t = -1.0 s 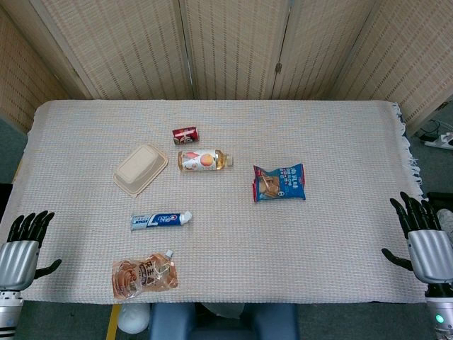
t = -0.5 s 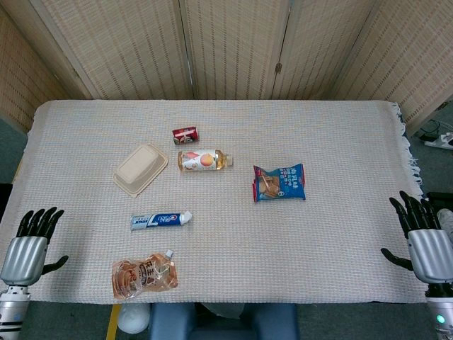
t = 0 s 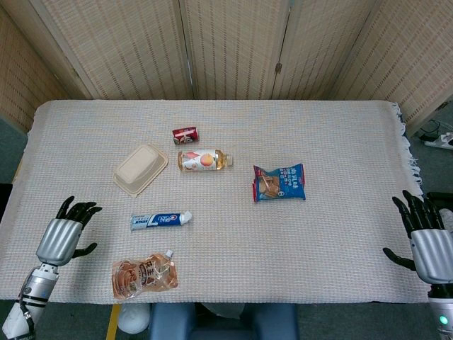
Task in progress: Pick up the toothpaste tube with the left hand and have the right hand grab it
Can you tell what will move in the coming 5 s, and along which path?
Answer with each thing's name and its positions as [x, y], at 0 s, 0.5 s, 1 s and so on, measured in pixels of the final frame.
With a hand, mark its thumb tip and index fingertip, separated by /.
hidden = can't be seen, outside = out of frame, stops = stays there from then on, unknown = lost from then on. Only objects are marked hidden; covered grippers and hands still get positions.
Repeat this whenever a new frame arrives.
blue and white toothpaste tube: [161, 220] [161, 220] [160, 220] [160, 219] [160, 219] [161, 220] [168, 217] [184, 220] [200, 222] stops
left robot hand: [96, 244]/[101, 208] [125, 236]/[133, 206] [141, 230]/[149, 205] [144, 224]/[151, 202] [152, 225]/[159, 208] [156, 223]/[160, 211] [161, 223]/[164, 212] [176, 226]/[178, 214] [191, 227]/[193, 216] stops
right robot hand: [384, 249]/[393, 197] [388, 249]/[399, 197] [390, 249]/[403, 198] [391, 249]/[404, 198] [394, 251]/[407, 200] [393, 251]/[406, 200] [375, 250]/[381, 201] [315, 250]/[302, 210] [256, 250]/[235, 223] [244, 247]/[224, 221] [246, 244]/[229, 219]

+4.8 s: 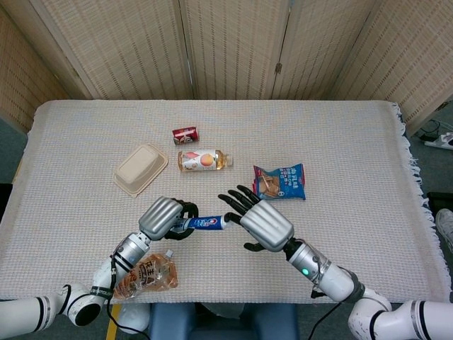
blue and white toothpaste tube: [202, 223] [196, 221] [197, 221] [204, 223] [207, 223] [209, 222] [208, 221] [207, 220] [202, 217] [193, 220] [174, 215]
left robot hand: [193, 229]/[195, 217] [189, 227]/[191, 215] [191, 228]/[193, 216] [200, 230]/[201, 218] [203, 230]/[204, 217] [204, 229]/[206, 216] [205, 229]/[206, 215] [204, 228]/[205, 214] [200, 225]/[201, 212] [185, 226]/[189, 214] [166, 222]/[176, 203]
right robot hand: [244, 245]/[226, 220] [249, 243]/[233, 219] [237, 250]/[225, 208] [214, 257]/[202, 197] [206, 255]/[195, 196] [203, 253]/[191, 193] [203, 247]/[191, 187] [206, 242]/[193, 182] [217, 242]/[202, 179] [248, 237]/[239, 174] [273, 231]/[271, 171]

